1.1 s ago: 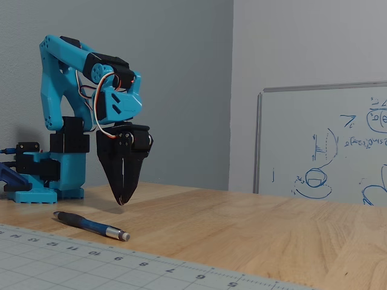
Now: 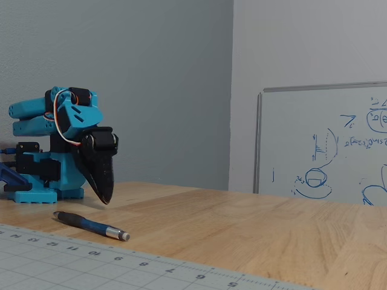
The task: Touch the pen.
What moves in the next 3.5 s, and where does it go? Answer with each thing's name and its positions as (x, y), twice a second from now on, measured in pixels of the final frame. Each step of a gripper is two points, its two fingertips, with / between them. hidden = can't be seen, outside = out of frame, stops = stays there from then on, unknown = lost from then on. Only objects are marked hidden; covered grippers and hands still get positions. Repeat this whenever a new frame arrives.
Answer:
blue and black pen: (91, 226) (91, 226) (91, 226) (91, 226) (91, 226) (87, 228) (83, 229) (83, 229)
gripper: (108, 204)/(108, 204) (108, 183)/(108, 183) (84, 186)/(84, 186) (83, 208)/(83, 208) (75, 211)/(75, 211) (77, 217)/(77, 217) stops

